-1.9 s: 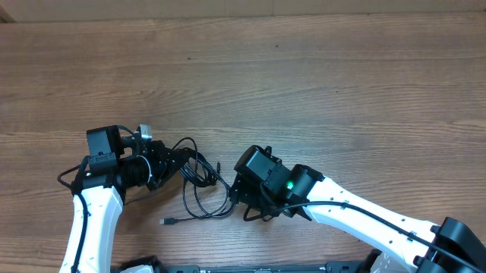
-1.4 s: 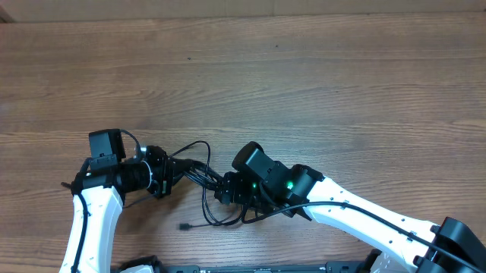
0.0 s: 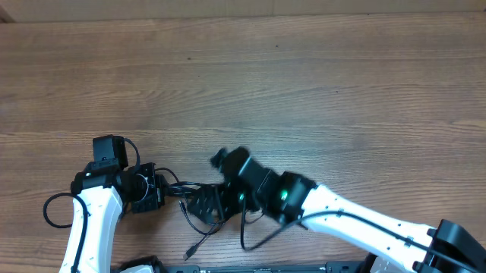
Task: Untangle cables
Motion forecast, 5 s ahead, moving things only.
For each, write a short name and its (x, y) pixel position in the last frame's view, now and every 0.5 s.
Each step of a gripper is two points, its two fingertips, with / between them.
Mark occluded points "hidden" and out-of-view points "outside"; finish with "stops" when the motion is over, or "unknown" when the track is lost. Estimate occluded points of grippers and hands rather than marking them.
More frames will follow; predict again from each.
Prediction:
coiled black USB cable bundle: (190, 202) (190, 203) (190, 203) (190, 202) (193, 199) (194, 199) (194, 197) (194, 194) (198, 179) (200, 163) (198, 148)
short thin black cable: (196, 203) (196, 205) (196, 205) (201, 208) (203, 202) (204, 200) (204, 199) (204, 196) (207, 184) (209, 166) (207, 141)
robot's left gripper: (167, 188)/(167, 188) (171, 190)/(171, 190) (172, 190)/(172, 190) (171, 191)/(171, 191) (170, 191)/(170, 191) (170, 191)/(170, 191) (171, 189)/(171, 189) (175, 185)/(175, 185) (171, 157)/(171, 157) (172, 138)/(172, 137) (177, 120)/(177, 120)
robot's right gripper: (191, 210)/(220, 199) (188, 210)/(218, 194) (194, 217)/(211, 208) (207, 208)/(240, 199) (182, 236)/(213, 211) (186, 221)/(212, 200) (195, 214)/(205, 206) (203, 212)/(203, 212) (226, 213)/(226, 213) (246, 235)/(246, 235) (241, 239)/(245, 233)

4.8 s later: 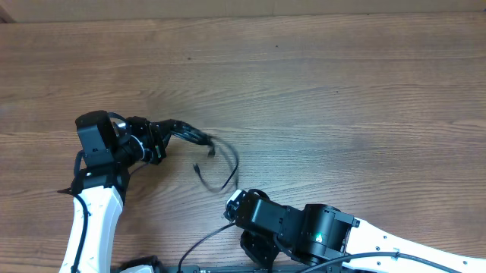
coiled black USB cable bundle: (199, 155) (197, 136) (196, 110) (201, 118) (204, 125) (203, 129) (203, 129) (205, 130) (215, 134) (217, 139) (212, 136)
short thin black cable: (208, 153) (205, 124) (203, 99) (207, 110) (209, 120) (209, 126) (210, 126) (215, 129) (227, 137) (230, 144) (219, 135)
robot's left gripper: (173, 122)/(173, 122) (181, 99)/(181, 99) (174, 76)/(174, 76) (181, 81)/(181, 81) (192, 109)/(192, 109) (193, 110)/(193, 110) (193, 110)/(193, 110) (195, 111)/(195, 111) (197, 112)/(197, 112) (204, 115)/(204, 115) (204, 115)/(204, 115)
robot's right gripper: (244, 243)/(247, 239) (237, 220)/(254, 207) (236, 205)/(263, 196) (232, 198)/(265, 193) (231, 190)/(265, 175) (237, 159)/(267, 148) (233, 146)/(257, 138) (239, 140)/(239, 140) (254, 158)/(254, 157) (251, 180)/(253, 178) (233, 172)/(259, 159)

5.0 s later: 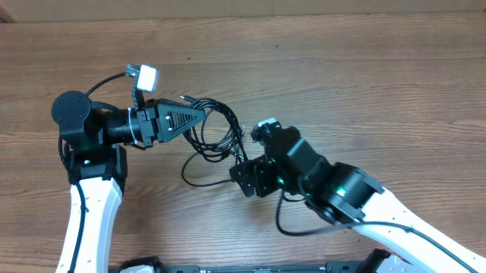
coiled black USB cable bundle: (212, 136) (213, 133) (215, 133) (231, 142) (239, 167) (245, 184) (251, 190) (256, 186) (241, 173) (257, 173) (250, 178)
short thin black cable: (219, 135) (219, 129) (223, 130) (243, 141) (248, 164) (253, 176) (258, 181) (258, 176) (249, 165) (263, 165) (264, 162)
robot's left gripper: (204, 115)/(204, 115) (204, 115)/(204, 115) (204, 115)/(204, 115) (204, 113)/(203, 118) (204, 110)/(203, 123) (222, 133)/(221, 140) (243, 166)/(245, 167) (233, 178)/(233, 178) (207, 170)/(207, 170) (200, 166)/(222, 149) (220, 175)/(238, 161)
robot's right gripper: (233, 172)/(259, 159) (241, 137)/(259, 131) (255, 136)/(255, 136) (268, 152)/(268, 152) (264, 163)/(264, 163) (264, 164)/(264, 164) (260, 163)/(260, 163) (254, 153)/(254, 153) (255, 146)/(255, 146) (269, 146)/(269, 146) (266, 145)/(266, 145)

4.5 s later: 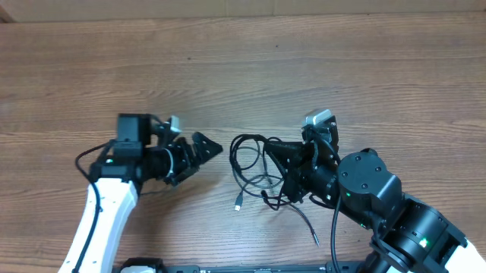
coiled black USB cable bundle: (257, 173) (250, 178) (243, 182) (239, 179) (244, 174) (243, 174) (236, 171) (230, 168) (213, 163) (204, 165) (205, 173)
short thin black cable: (263, 165) (264, 162) (265, 158) (267, 155) (267, 164) (263, 160) (259, 157) (254, 153) (243, 148) (231, 148) (230, 158)
robot's left gripper: (200, 166)/(222, 149) (220, 175)/(238, 161) (229, 182)/(232, 180) (206, 182)/(206, 182) (227, 153)/(227, 153) (220, 151)/(220, 151) (230, 151)/(230, 151) (234, 153)/(235, 153) (178, 129)/(178, 129) (179, 139)/(182, 137) (150, 184)/(174, 160)
robot's right gripper: (269, 146)/(269, 146) (266, 145)/(266, 145) (266, 141)/(266, 141) (308, 125)/(308, 125) (273, 151)/(300, 151) (257, 160)/(285, 161) (245, 170)/(267, 179) (234, 165)/(250, 182) (254, 189)/(262, 196) (246, 174)/(270, 188) (245, 168)/(278, 179)

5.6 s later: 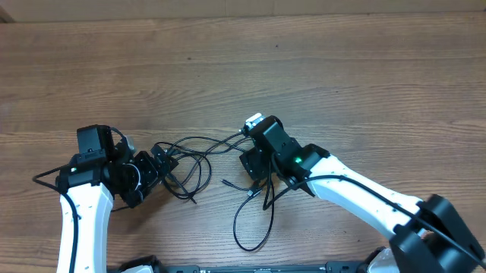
coiled black USB cable bundle: (205, 173) (205, 173) (205, 173) (205, 172) (205, 171) (204, 169) (206, 168) (207, 167) (207, 167) (207, 167) (219, 181)
short thin black cable: (230, 158) (230, 158) (230, 158) (230, 157) (228, 154) (229, 149) (234, 149) (238, 149) (238, 150) (238, 150) (253, 165)
robot's right gripper: (245, 159)/(268, 143) (247, 144)/(258, 129) (251, 142)/(259, 130) (255, 138)/(255, 138) (256, 134)/(256, 133) (256, 124)/(257, 124) (273, 121)/(277, 118) (244, 165)/(276, 149) (255, 160)/(263, 157) (263, 171)/(263, 171) (285, 162)/(285, 162)

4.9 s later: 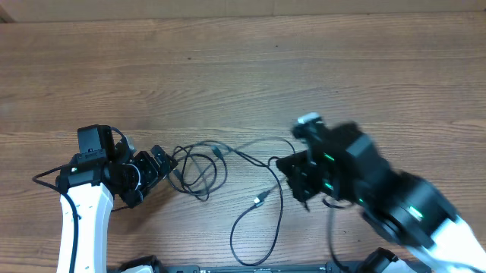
coiled black USB cable bundle: (216, 180) (228, 188) (230, 190) (230, 190) (230, 190) (229, 188) (222, 182) (222, 182) (221, 182) (224, 171) (228, 146)
short thin black cable: (252, 164) (258, 170) (260, 170) (260, 170) (262, 170) (293, 158) (393, 108) (449, 146) (457, 136) (455, 141) (453, 147)
robot's left gripper: (151, 188)/(176, 163) (151, 188)/(176, 163) (189, 174)/(207, 159) (223, 171)/(245, 155) (254, 179)/(275, 163) (233, 166)/(243, 159) (210, 161)/(220, 154) (208, 164)/(219, 156) (206, 167)/(220, 157) (219, 159)/(220, 159) (247, 102)/(247, 102)
robot's right gripper: (277, 164)/(277, 164) (296, 169)/(296, 169) (287, 161)/(287, 161) (286, 161)/(286, 161) (286, 161)/(286, 161) (312, 144)/(312, 144) outside outside outside outside (463, 59)/outside

